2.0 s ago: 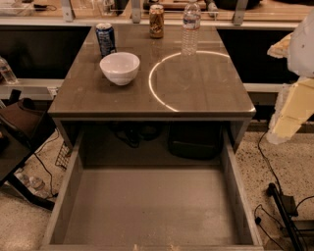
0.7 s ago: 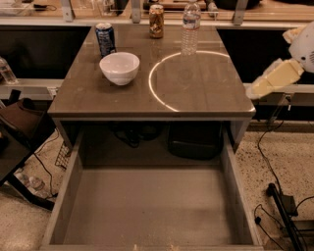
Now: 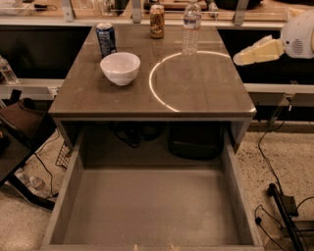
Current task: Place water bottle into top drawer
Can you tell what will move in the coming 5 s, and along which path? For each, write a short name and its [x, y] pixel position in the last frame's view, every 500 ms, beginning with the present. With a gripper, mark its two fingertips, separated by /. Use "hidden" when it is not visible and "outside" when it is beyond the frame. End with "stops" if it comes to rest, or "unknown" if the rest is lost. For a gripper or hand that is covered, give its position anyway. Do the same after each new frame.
robot gripper with yellow fingers: [236, 60]/[288, 11] [236, 52]/[290, 4] [224, 44]/[277, 3] [209, 34]/[259, 1] [198, 30]/[245, 3] [188, 26]/[230, 4] [179, 22]/[216, 5] [173, 22]/[210, 6] [166, 22]/[204, 8] [171, 19]/[192, 12] [172, 18]/[187, 14]

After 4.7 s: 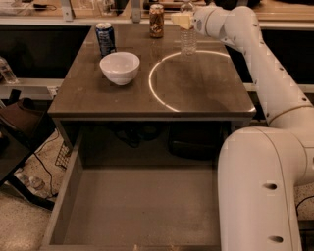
clear plastic water bottle: [188, 27] [186, 27] [184, 27] [183, 24] [192, 13] [223, 4] [254, 2] [278, 13] [298, 37] [297, 42] [285, 77]
robot gripper with yellow fingers: [172, 18]/[188, 13] [172, 18]/[186, 14] [171, 18]/[185, 14] [172, 14]/[184, 12] [181, 2]/[193, 1] outside outside [278, 0]/[290, 0] [292, 9]/[308, 2] [290, 16]/[305, 8] [275, 61]/[292, 49]

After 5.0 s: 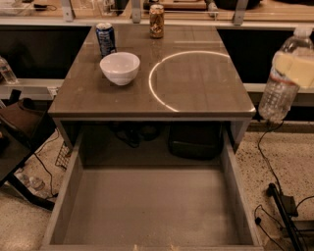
clear plastic water bottle: [285, 77] [270, 111] [249, 138] [226, 157] [218, 160] [194, 157] [170, 157] [147, 159] [132, 164] [119, 169] [111, 174]
robot gripper with yellow fingers: [275, 61]/[292, 49] [263, 98]/[280, 84] [243, 129]/[259, 114] [218, 154]/[234, 136] [209, 160]/[225, 141] [184, 156]/[199, 138] [160, 157]/[173, 137] [137, 160]/[148, 139] [120, 164]/[131, 144] [107, 170]/[117, 149] [99, 175]/[109, 153]

